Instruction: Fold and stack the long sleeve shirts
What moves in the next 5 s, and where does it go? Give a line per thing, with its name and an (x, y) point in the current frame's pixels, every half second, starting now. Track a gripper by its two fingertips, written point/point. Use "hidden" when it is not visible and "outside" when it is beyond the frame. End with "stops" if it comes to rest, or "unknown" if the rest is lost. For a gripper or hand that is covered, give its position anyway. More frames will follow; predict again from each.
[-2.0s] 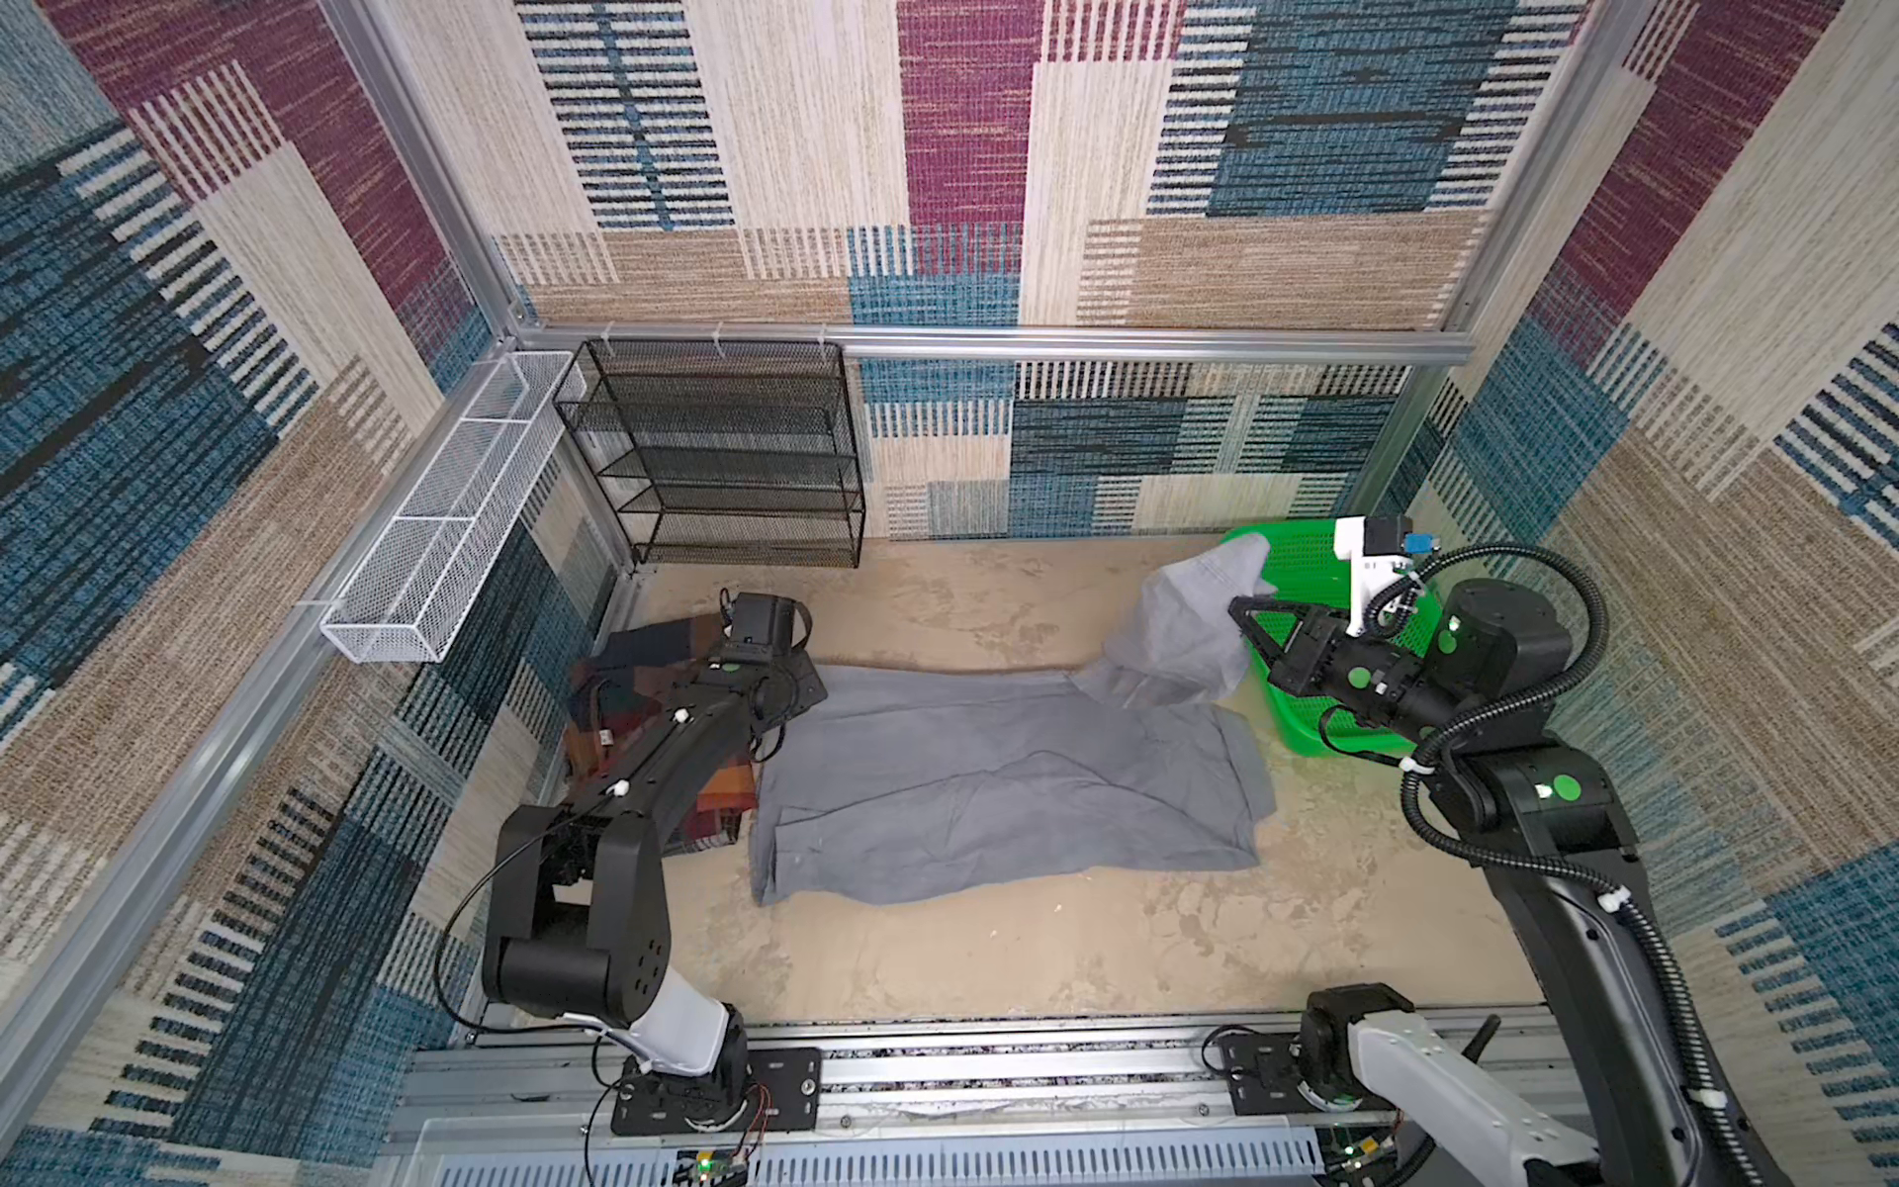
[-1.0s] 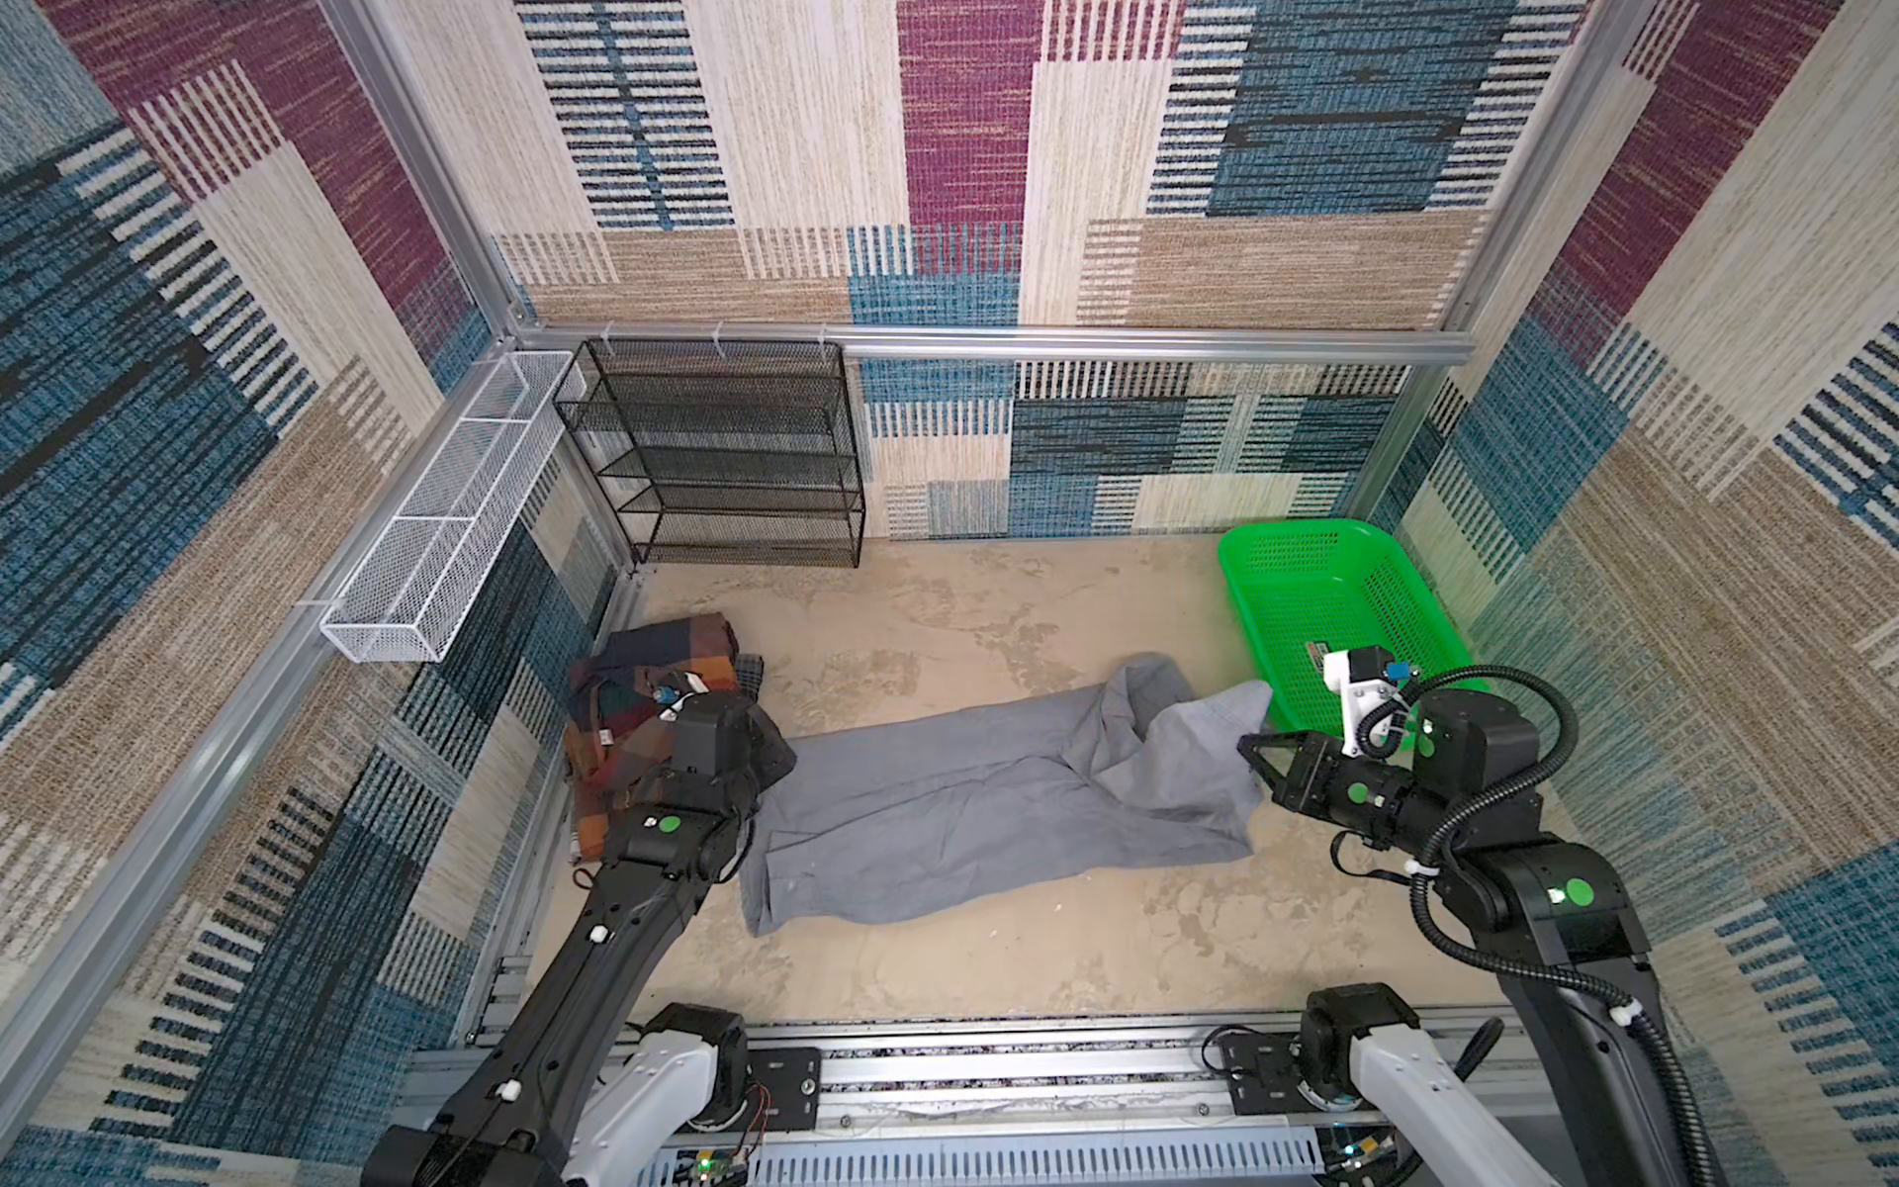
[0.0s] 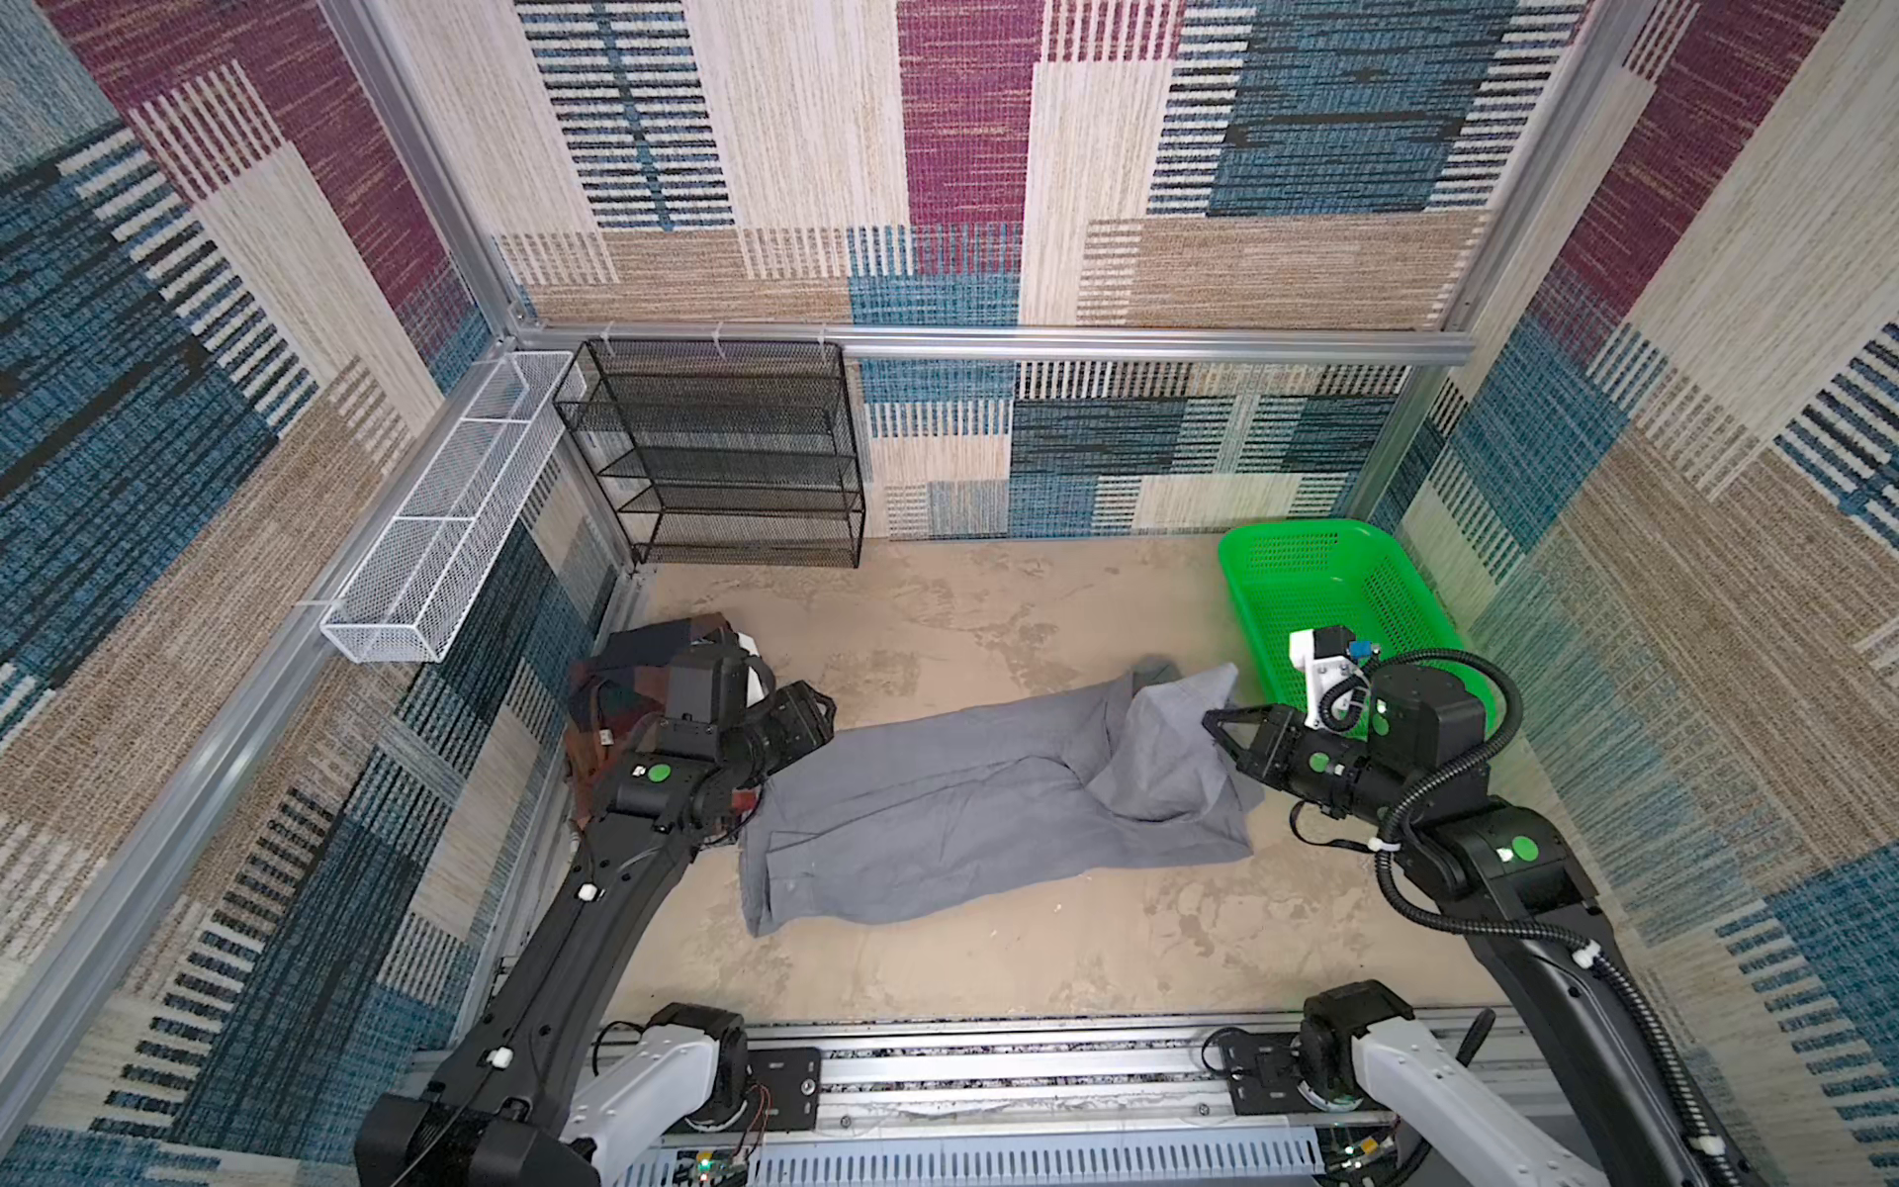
grey long sleeve shirt: (1006, 792) (1015, 795) (1018, 804) (1027, 813) (1028, 816) (1031, 823) stops
robot's left gripper: (791, 727)/(831, 704) (803, 724)/(843, 703) (822, 729)/(860, 707) (856, 733)/(894, 715) (869, 763)/(908, 749) (863, 789)/(901, 776) (863, 794)/(900, 782) (860, 794)/(899, 781) (848, 772)/(900, 749) (841, 758)/(908, 729) (823, 743)/(893, 727)
robot's right gripper: (1206, 718)/(1206, 718) (1248, 768)/(1249, 769) (1247, 781)/(1286, 823) (1156, 696)/(1206, 728) (1147, 684)/(1167, 696) (1155, 704)/(1156, 705) (1187, 740)/(1198, 748) (1128, 727)/(1133, 731) (1149, 732)/(1199, 758) (1118, 811)/(1178, 818) (1139, 932)/(1180, 932)

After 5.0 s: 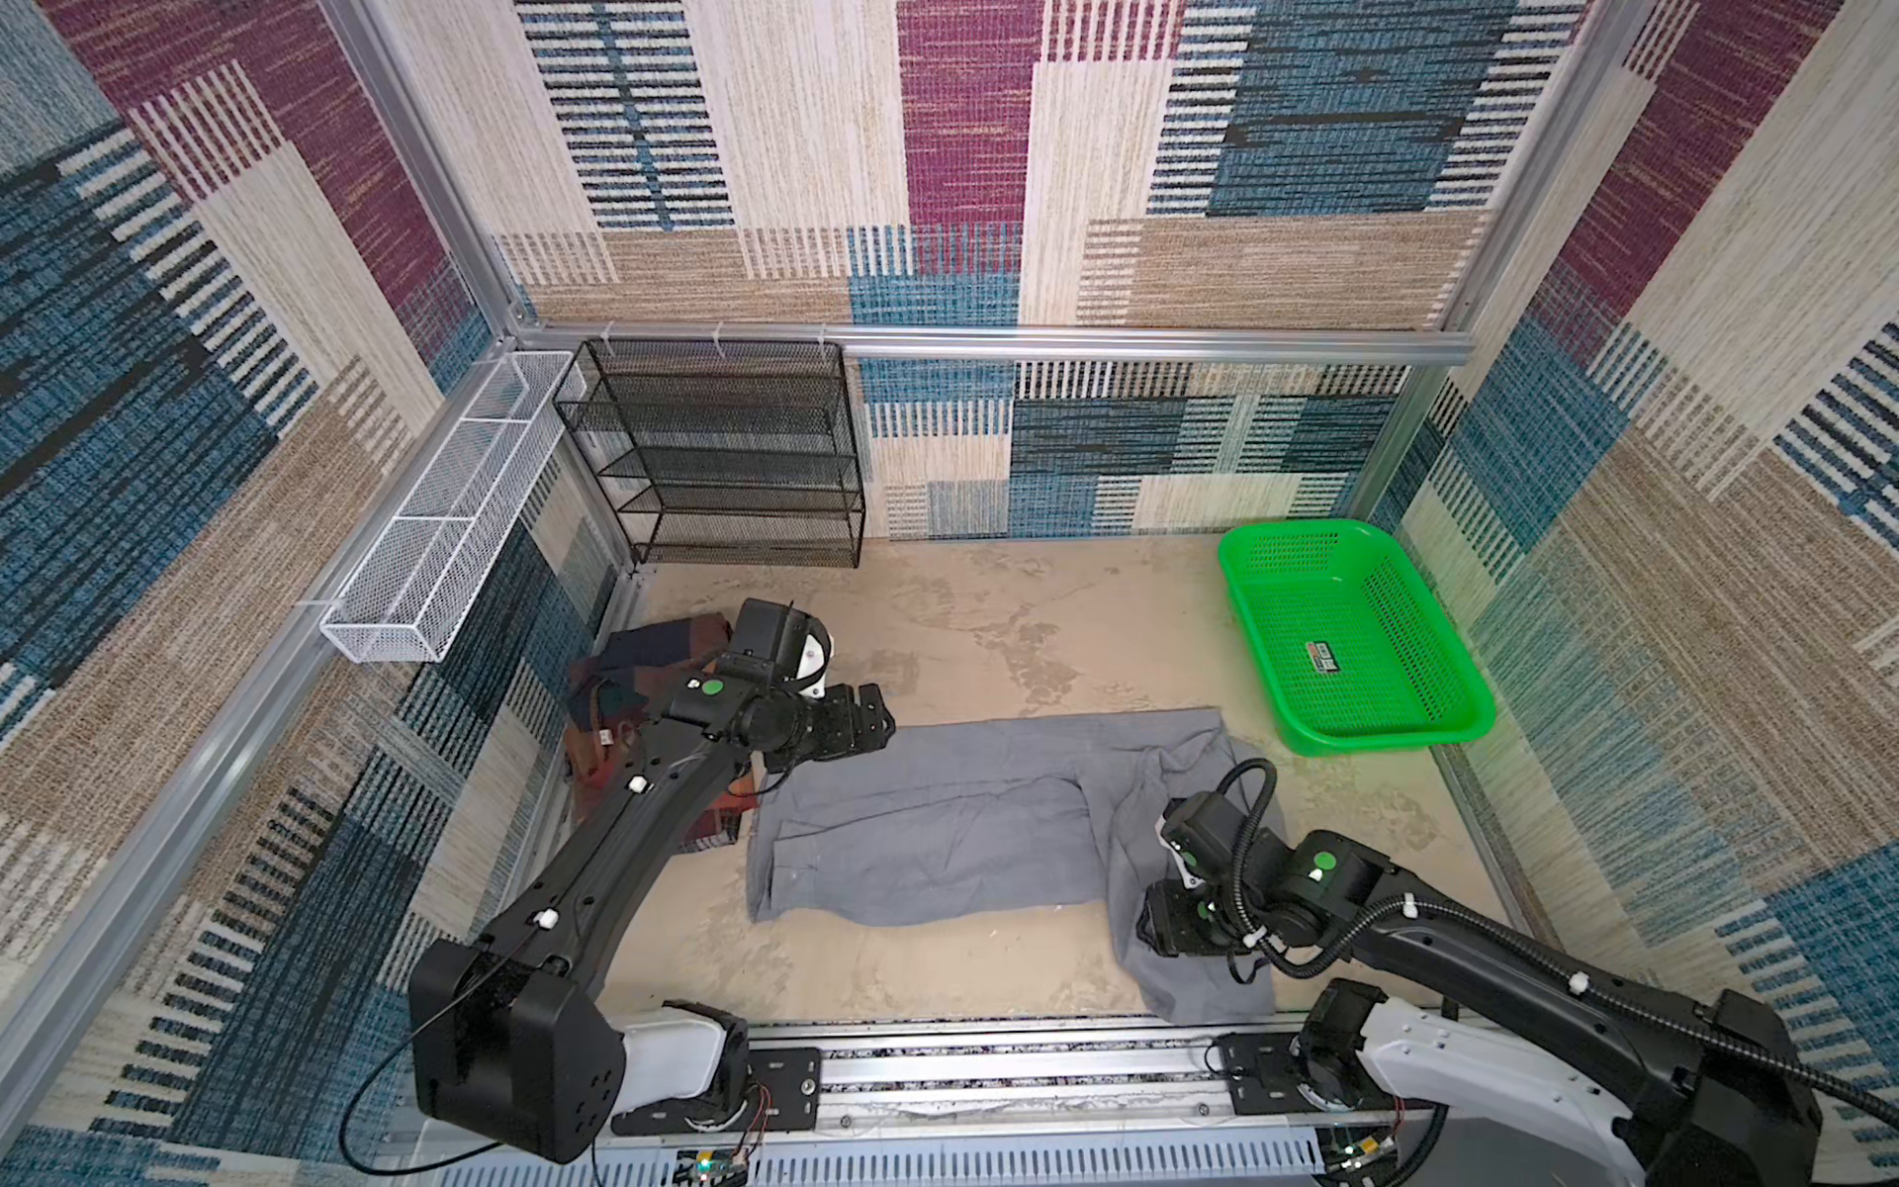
robot's right gripper: (1139, 932)/(1180, 932) (1135, 953)/(1174, 951) (1125, 923)/(1130, 922) (1101, 933)/(1178, 930) (1139, 961)/(1178, 959) (1107, 873)/(1114, 873) (998, 804)/(1022, 799) (1018, 737)/(1083, 745) (1084, 801)/(1145, 815) (1127, 927)/(1173, 937) (1115, 920)/(1125, 922)

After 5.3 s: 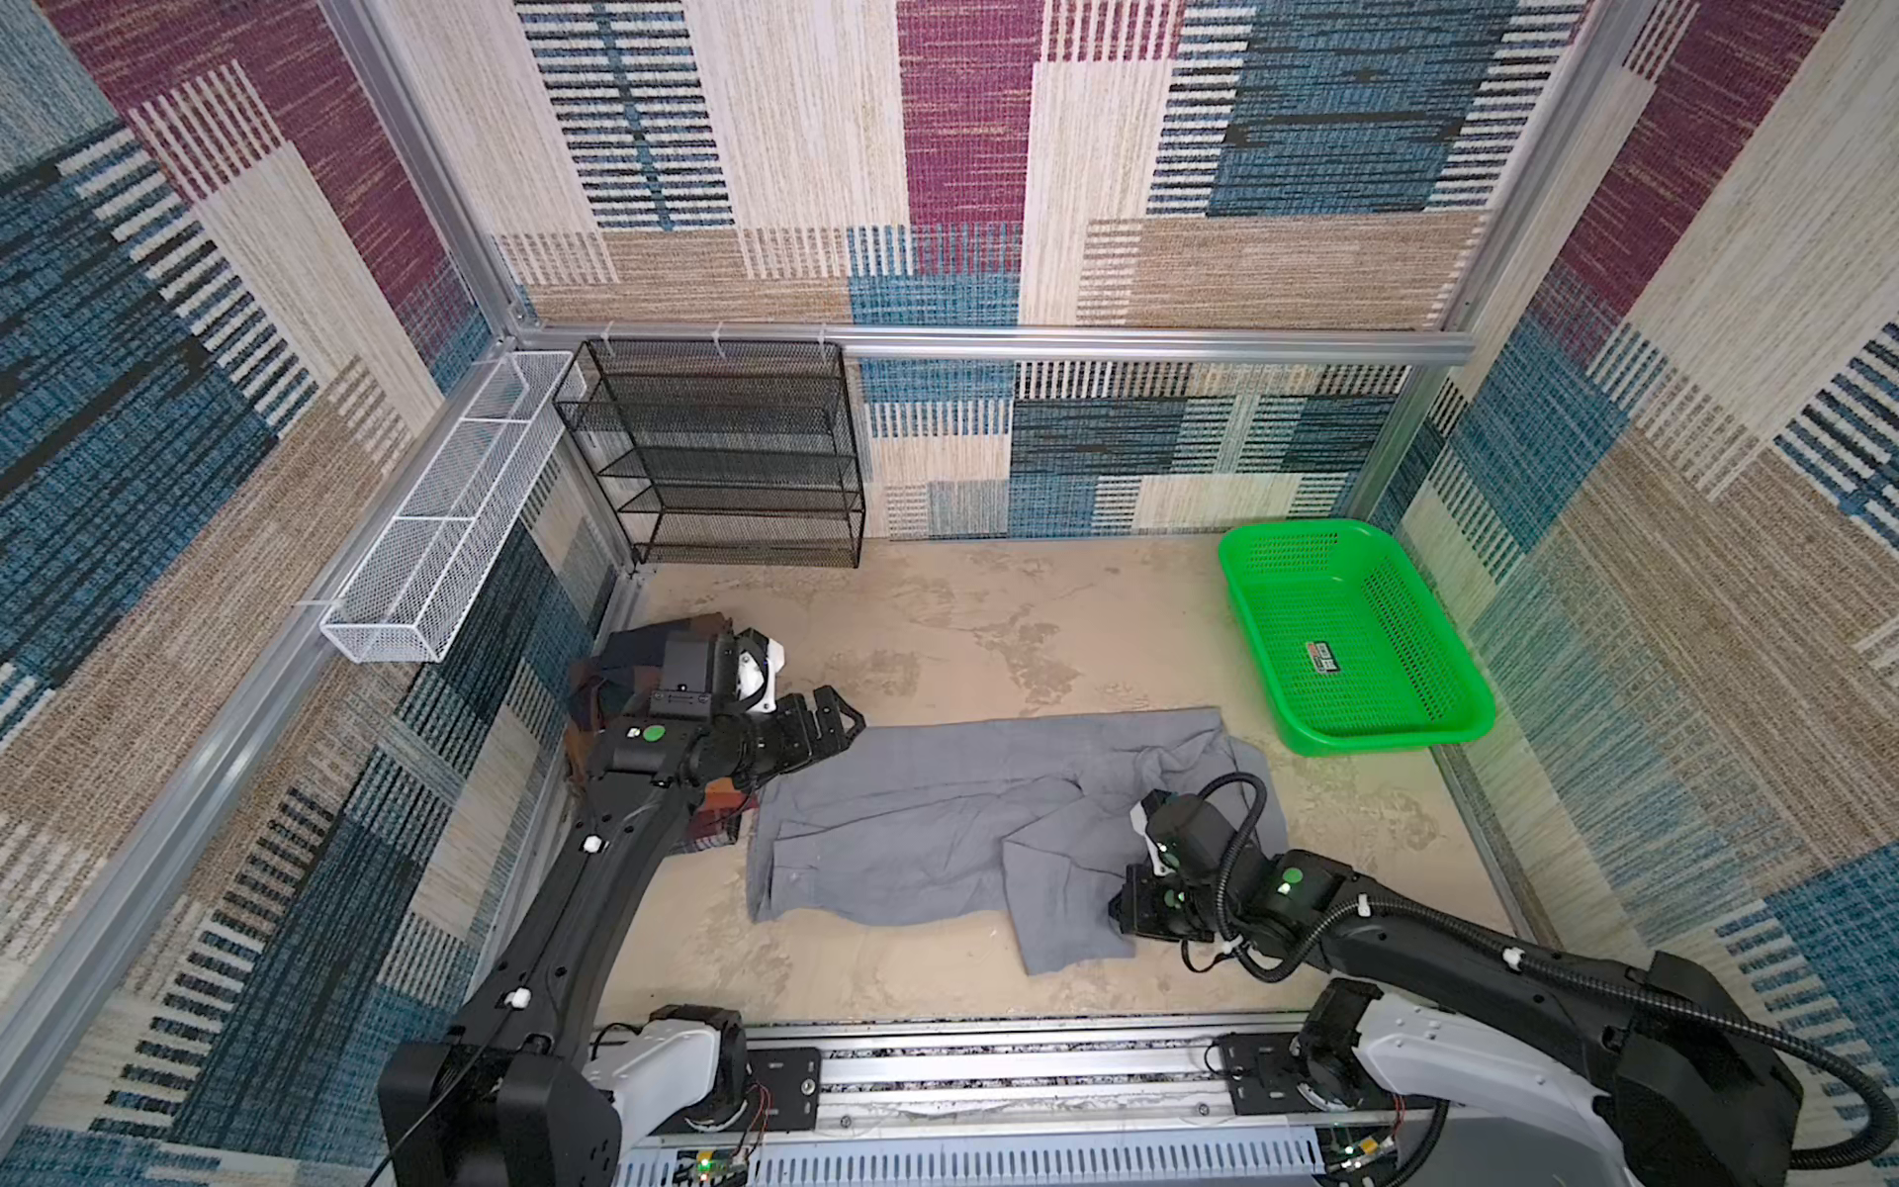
robot's left gripper: (797, 751)/(861, 722) (793, 744)/(855, 716) (764, 727)/(831, 706) (756, 717)/(824, 700) (745, 708)/(815, 695) (736, 709)/(807, 698) (711, 731)/(788, 713) (712, 742)/(789, 724) (739, 755)/(811, 735) (799, 762)/(860, 730) (823, 775)/(881, 739)
robot's right gripper: (1108, 909)/(1109, 909) (1049, 803)/(1049, 803) (986, 683)/(986, 683) (990, 628)/(991, 627) (1046, 598)/(1047, 598) (1028, 657)/(1029, 657) (897, 711)/(898, 711) (831, 756)/(845, 748) (884, 732)/(926, 708) (1079, 735)/(1119, 741) (1108, 746)/(1144, 764)

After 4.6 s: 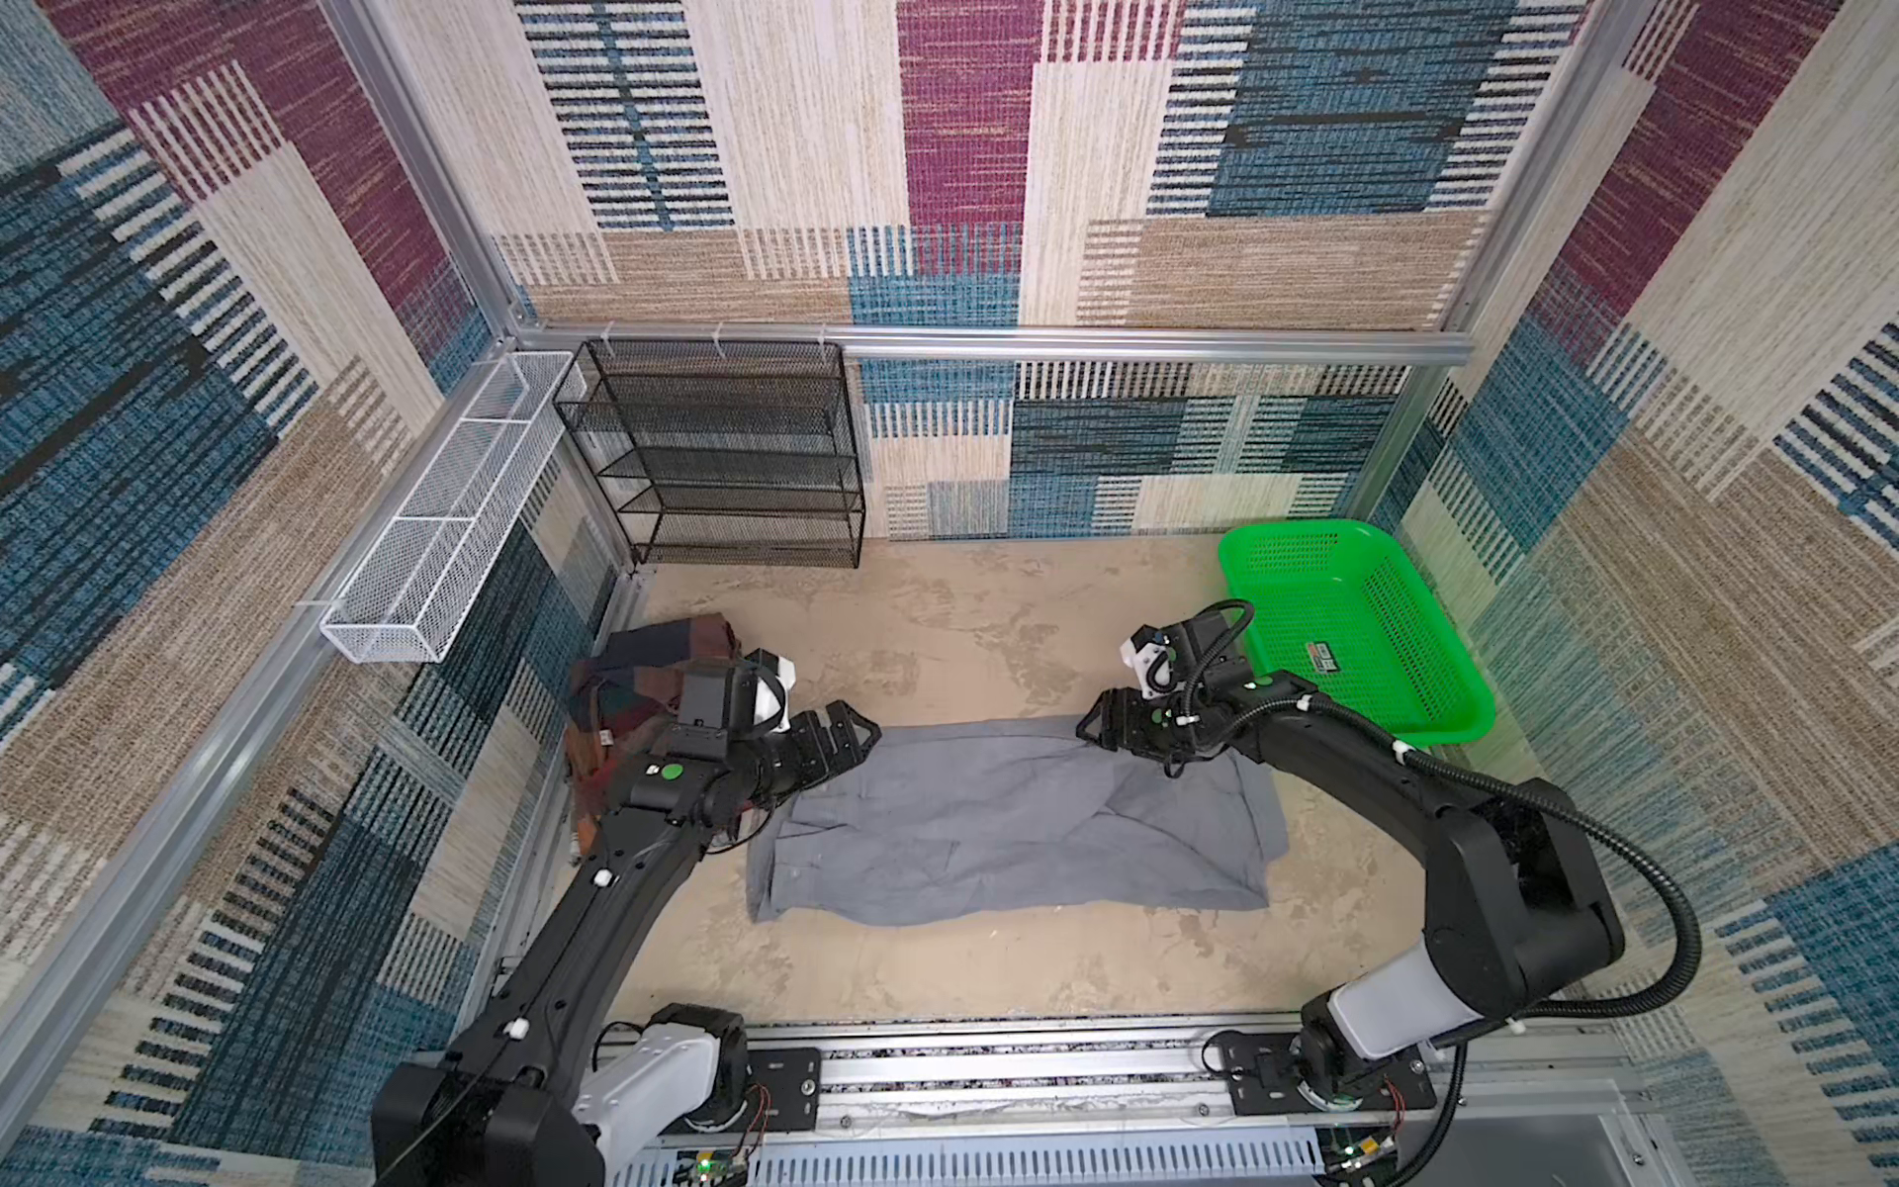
grey long sleeve shirt: (1018, 816) (1015, 813) (1017, 808) (1018, 807) (1016, 804) (1014, 804) (998, 802) (976, 789) (959, 748) stops
robot's left gripper: (817, 763)/(876, 731) (822, 781)/(881, 744) (808, 789)/(870, 752) (811, 804)/(873, 767) (810, 855)/(872, 816) (801, 869)/(865, 826) (791, 797)/(863, 771) (791, 863)/(861, 835) (809, 897)/(876, 859) (878, 907)/(949, 875) (758, 817)/(836, 775)
robot's right gripper: (1078, 730)/(1116, 739) (1110, 748)/(1145, 767) (1124, 666)/(1160, 685) (1146, 706)/(1178, 733) (1120, 664)/(1149, 689) (1094, 645)/(1132, 664) (1108, 771)/(1150, 793) (1067, 717)/(1104, 736) (1031, 639)/(1067, 653) (1033, 600)/(1072, 610) (911, 780)/(947, 780)

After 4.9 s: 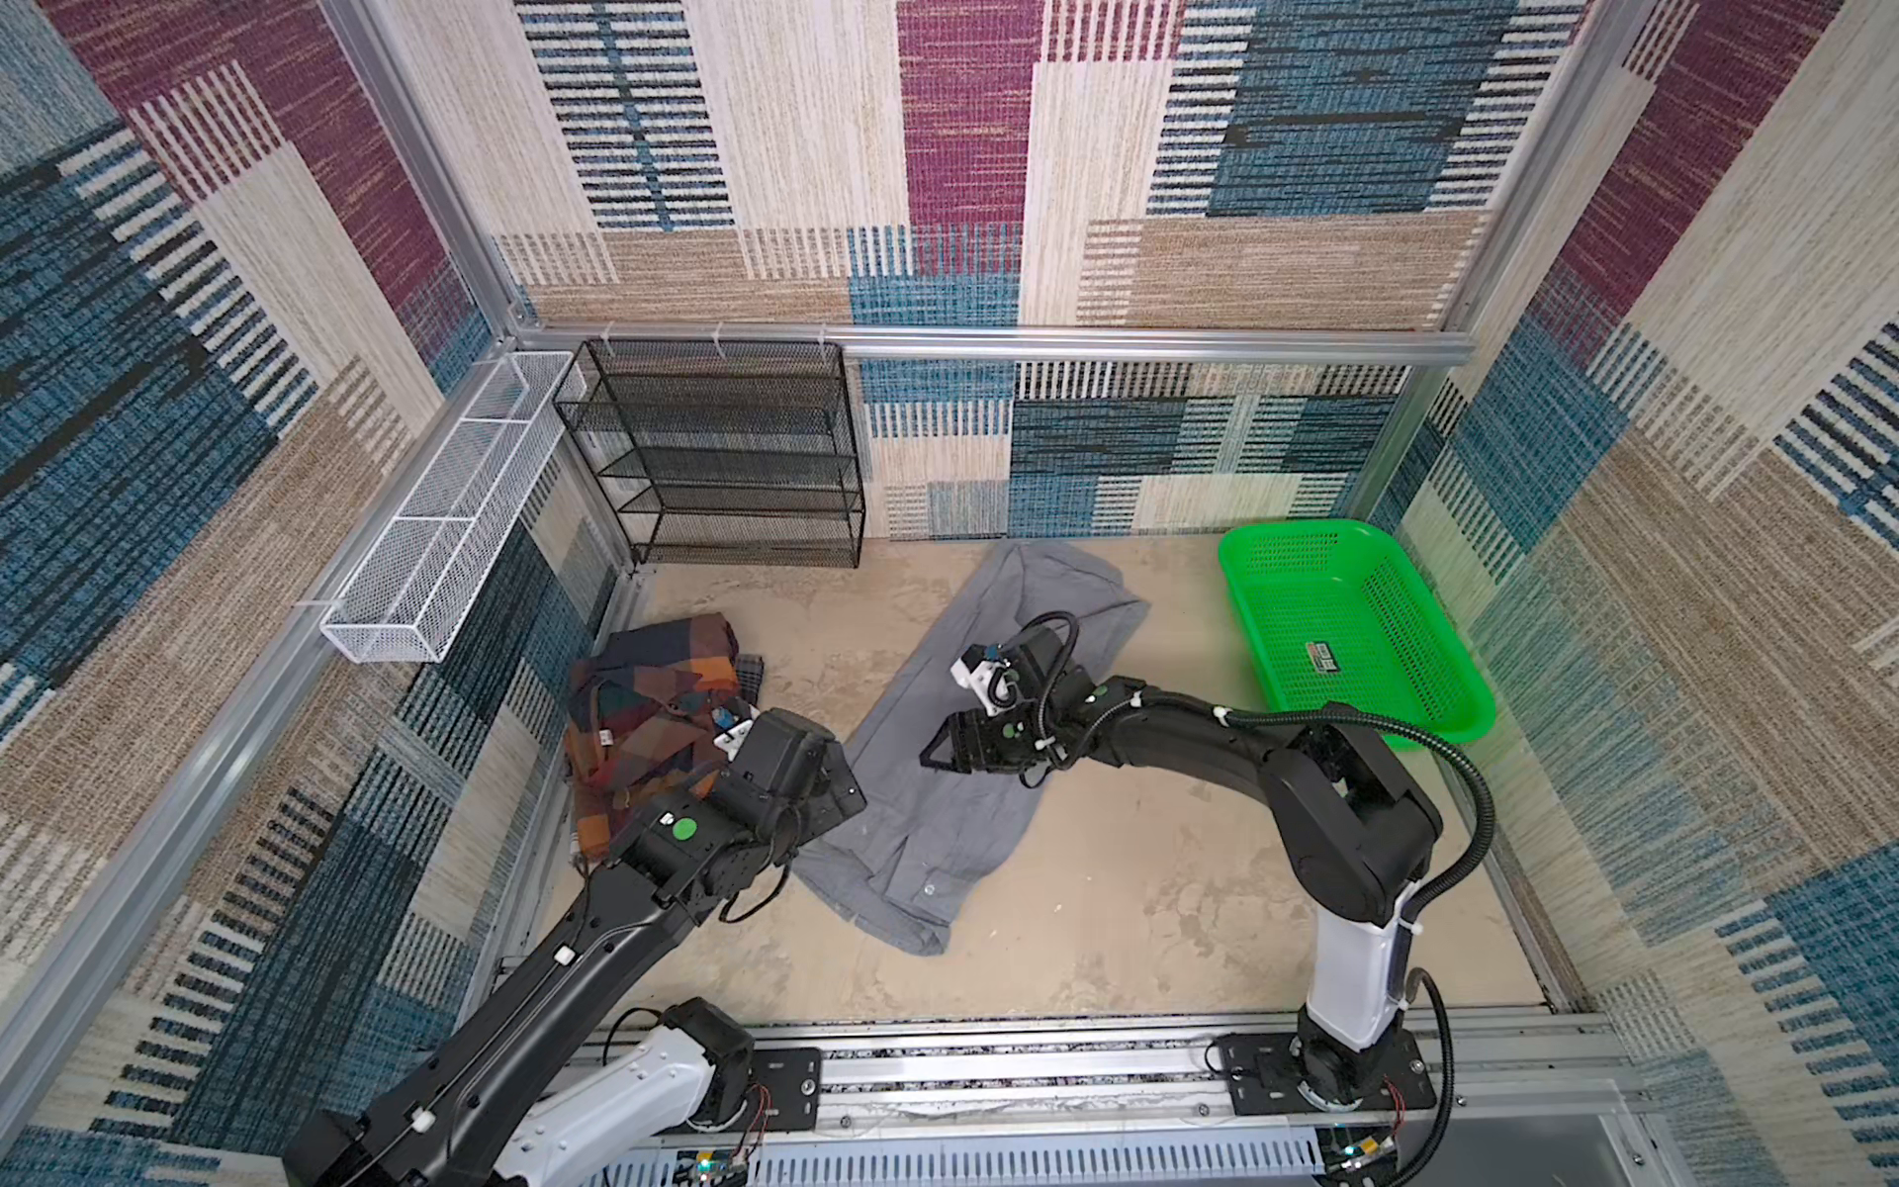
grey long sleeve shirt: (964, 742) (974, 758) (1018, 786) stops
robot's left gripper: (769, 819)/(846, 777) (749, 823)/(829, 785) (796, 872)/(867, 831) (852, 836)/(918, 802) (847, 870)/(912, 837) (852, 856)/(916, 823) (863, 874)/(929, 846) (893, 876)/(960, 857) stops
robot's right gripper: (922, 760)/(957, 761) (946, 854)/(982, 854) (1065, 826)/(1106, 827) (1006, 651)/(1031, 658) (998, 668)/(1011, 677) (1066, 575)/(1096, 590) (1089, 587)/(1121, 600) (1082, 575)/(1106, 586) (1065, 570)/(1065, 570) (1075, 587)/(1081, 589) (1078, 539)/(1108, 550)

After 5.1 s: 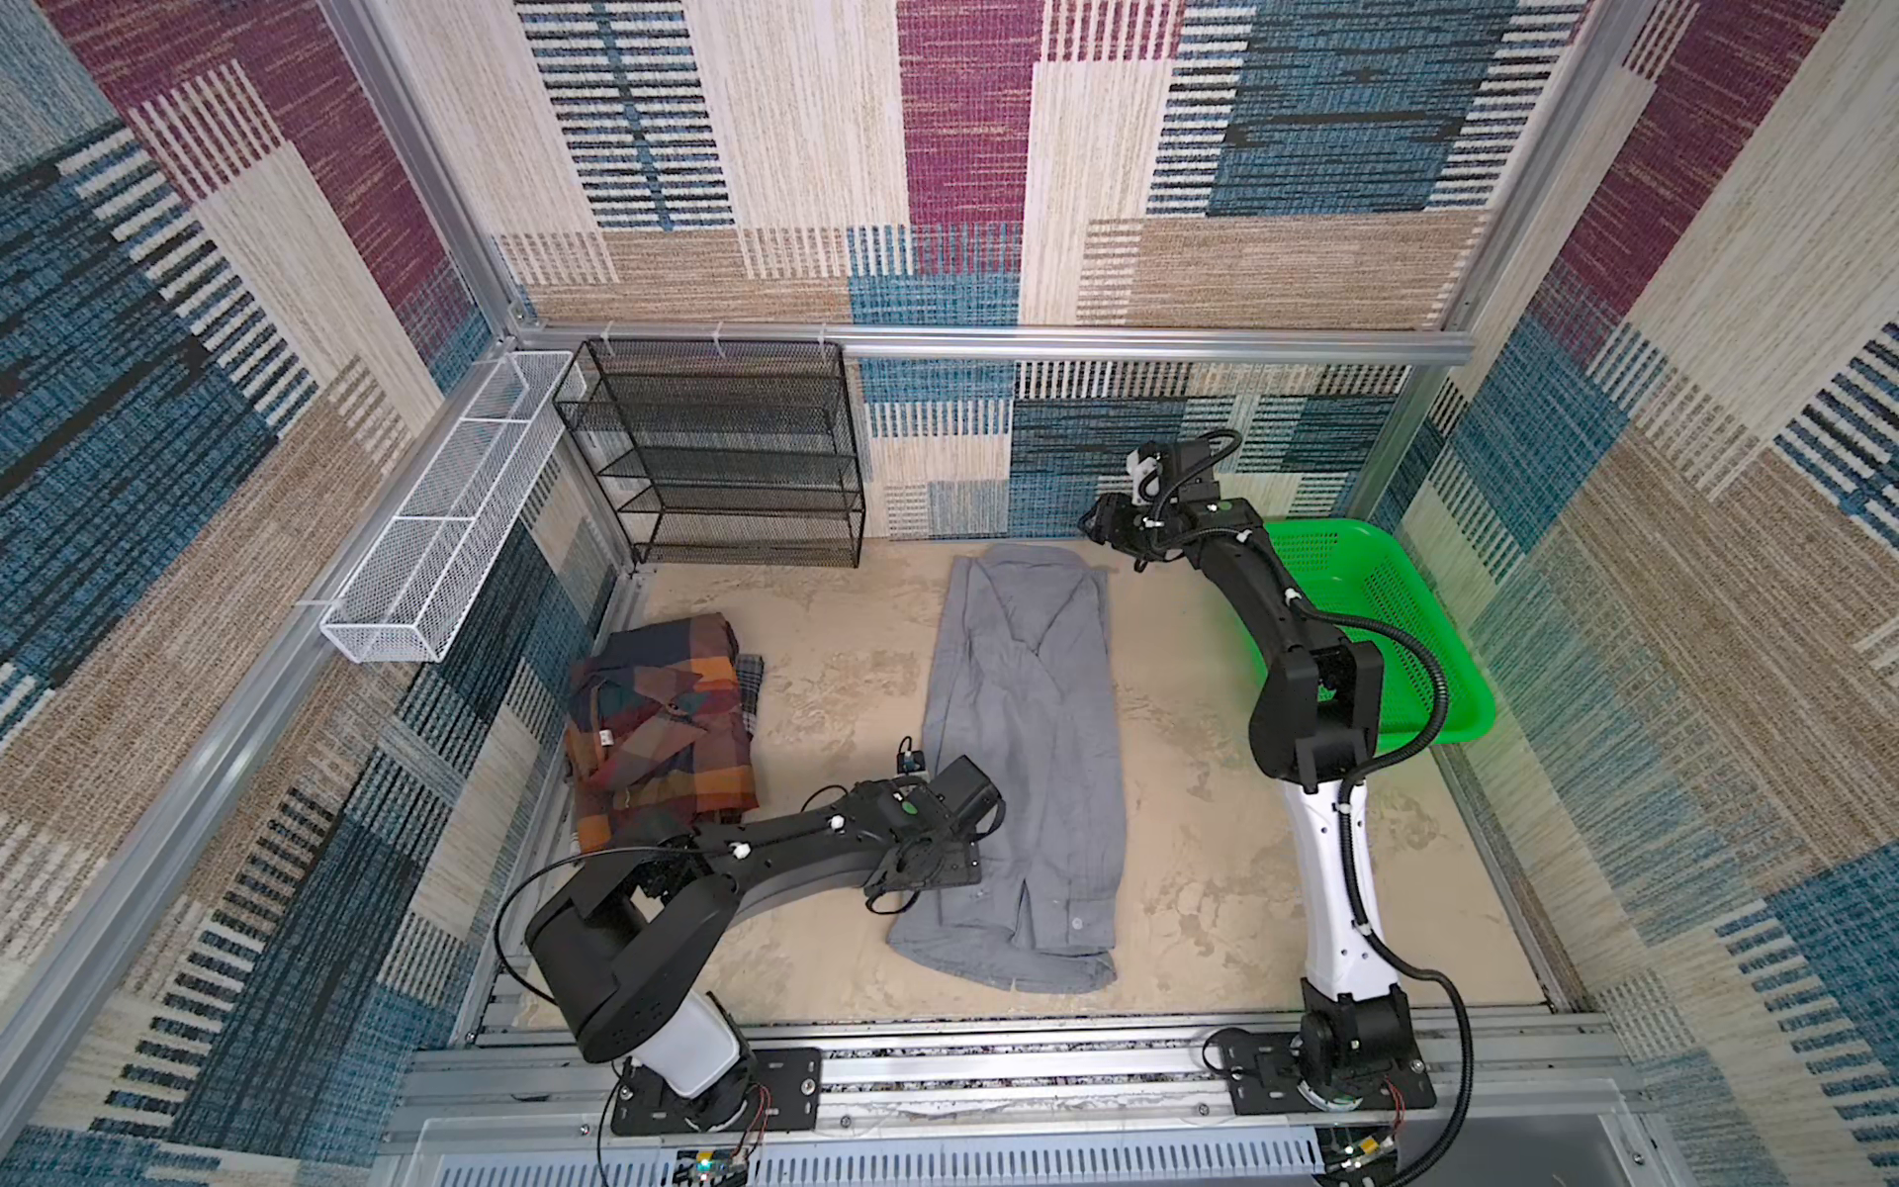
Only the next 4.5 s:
robot's left gripper: (891, 879)/(958, 871) (892, 876)/(960, 867) (911, 876)/(981, 866) (915, 871)/(968, 866) (946, 890)/(980, 886) (963, 867)/(966, 867) (931, 899)/(934, 898) (918, 899)/(945, 894) (907, 904)/(940, 897) (905, 908)/(937, 901)
robot's right gripper: (1081, 525)/(1110, 536) (1073, 598)/(1099, 611) (1059, 616)/(1091, 627) (1087, 662)/(1119, 669) (1105, 687)/(1138, 692) (1106, 700)/(1139, 705) (1074, 757)/(1109, 756) (1043, 893)/(1077, 880) (1049, 942)/(1080, 925) (1065, 938)/(1069, 936)

